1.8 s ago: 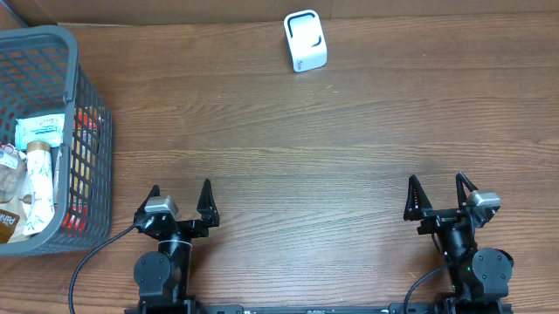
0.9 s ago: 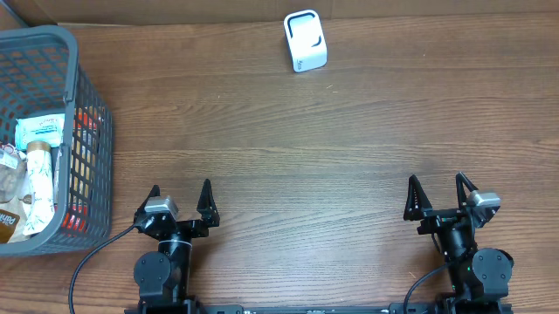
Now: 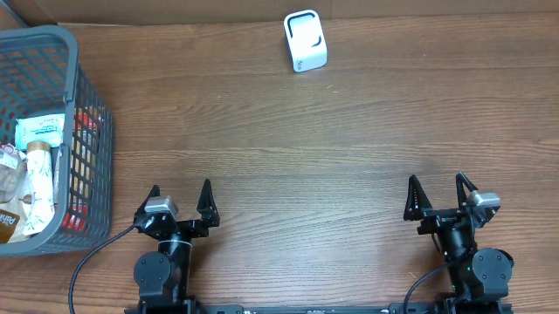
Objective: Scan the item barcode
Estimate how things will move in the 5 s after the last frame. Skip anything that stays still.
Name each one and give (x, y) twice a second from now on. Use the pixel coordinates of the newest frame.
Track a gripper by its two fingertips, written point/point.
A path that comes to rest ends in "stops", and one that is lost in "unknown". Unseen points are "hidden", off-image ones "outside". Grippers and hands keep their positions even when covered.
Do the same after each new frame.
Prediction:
left gripper: (155, 185)/(207, 179) (155, 185)/(207, 179) (152, 182)/(206, 176) (145, 174)/(202, 168) (137, 165)/(199, 160) (156, 136)/(197, 135) (187, 77)/(196, 85) (122, 49)/(135, 69) (25, 66)/(39, 94) (21, 89)/(35, 107) (47, 113)/(61, 137)
right gripper: (413, 175)/(460, 173) (413, 175)/(460, 173) (413, 175)/(461, 172) (413, 173)/(462, 170) (412, 172)/(462, 168) (415, 175)/(442, 158) (418, 174)/(408, 140) (415, 165)/(403, 133) (415, 168)/(403, 138) (415, 173)/(403, 144) (417, 174)/(405, 146)

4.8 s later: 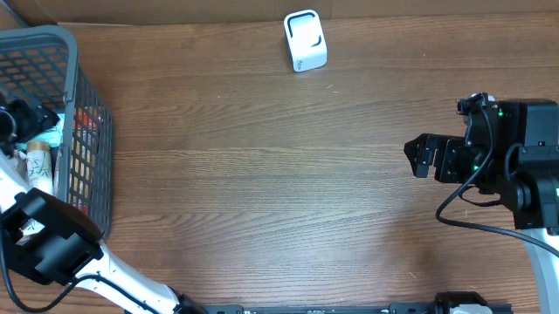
spaghetti packet with orange ends: (79, 170) (79, 170) (77, 169) (66, 159) (35, 118) (12, 70) (178, 71) (281, 117) (295, 148) (293, 153) (293, 153)
left gripper: (44, 105)/(59, 120) (52, 126)/(63, 161) (56, 142)/(77, 153) (52, 147)/(72, 144) (26, 107)/(44, 105) (0, 42)/(9, 38) (182, 48)/(189, 53) (285, 93)/(297, 103) (292, 121)/(317, 128) (270, 49)/(279, 71) (97, 50)/(107, 76)

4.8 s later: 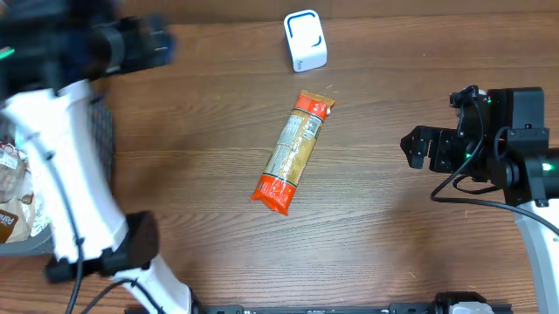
white tube with gold cap: (43, 188) (43, 188) (43, 188) (43, 188) (45, 187) (44, 178) (34, 137) (47, 62) (178, 68) (238, 120) (266, 146)
left gripper: (162, 19)/(173, 51) (0, 96)/(8, 113) (14, 120)/(37, 141) (37, 147)/(58, 163) (34, 174)/(57, 172) (36, 167)/(53, 165) (29, 128)/(45, 136) (45, 60)/(53, 67) (178, 67)/(188, 75) (231, 123)/(248, 124) (259, 149)/(278, 149)
right gripper: (412, 166)/(401, 140) (411, 163)/(401, 137) (411, 158)/(400, 133) stops

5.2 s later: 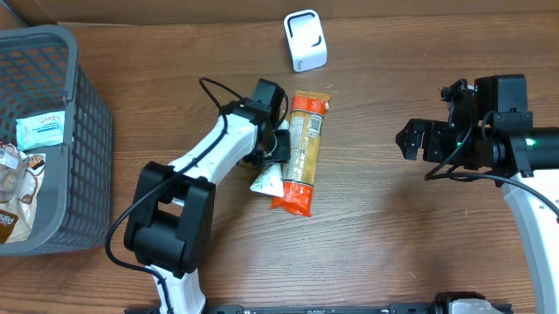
beige and brown snack pouch: (10, 194) (10, 194) (10, 194) (10, 194) (10, 194) (10, 194) (12, 194) (25, 194) (44, 193) (48, 191) (51, 189)
left gripper: (267, 157)/(287, 157) (264, 134)/(288, 136) (105, 30)/(121, 65) (12, 96)/(31, 118) (8, 120)/(26, 141) (4, 145)/(22, 164) (11, 151)/(31, 171) (20, 159)/(40, 180) (25, 156)/(44, 179) (31, 141)/(50, 164) (35, 128)/(53, 152)

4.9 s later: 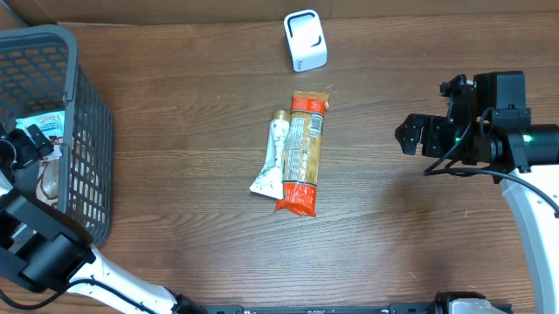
beige and brown snack pouch: (51, 189) (51, 189) (51, 189) (51, 189) (33, 131) (63, 88) (143, 72) (235, 132) (243, 159) (232, 159) (229, 159)
left gripper: (33, 126)/(52, 150) (42, 140)/(58, 162) (47, 154)/(59, 171) (51, 160)/(59, 169) (33, 106)/(42, 115) (57, 57)/(65, 66) (143, 37)/(150, 46) (239, 104)/(249, 110) (232, 111)/(242, 118) (199, 40)/(206, 67) (80, 32)/(94, 63)

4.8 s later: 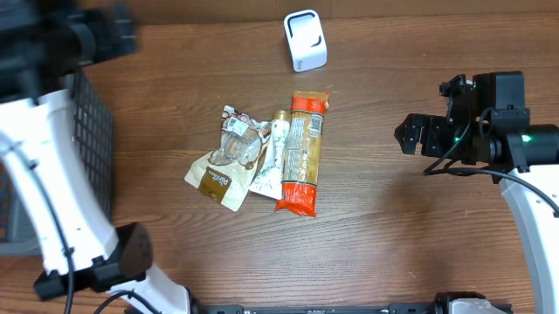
left gripper: (126, 7)/(136, 45) (10, 70)/(31, 89) (37, 118)/(58, 115) (45, 134)/(66, 125) (47, 133)/(62, 126) (47, 129)/(59, 124) (24, 70)/(46, 85) (40, 94)/(59, 101) (42, 120)/(59, 114) (47, 131)/(61, 122) (38, 93)/(50, 98)

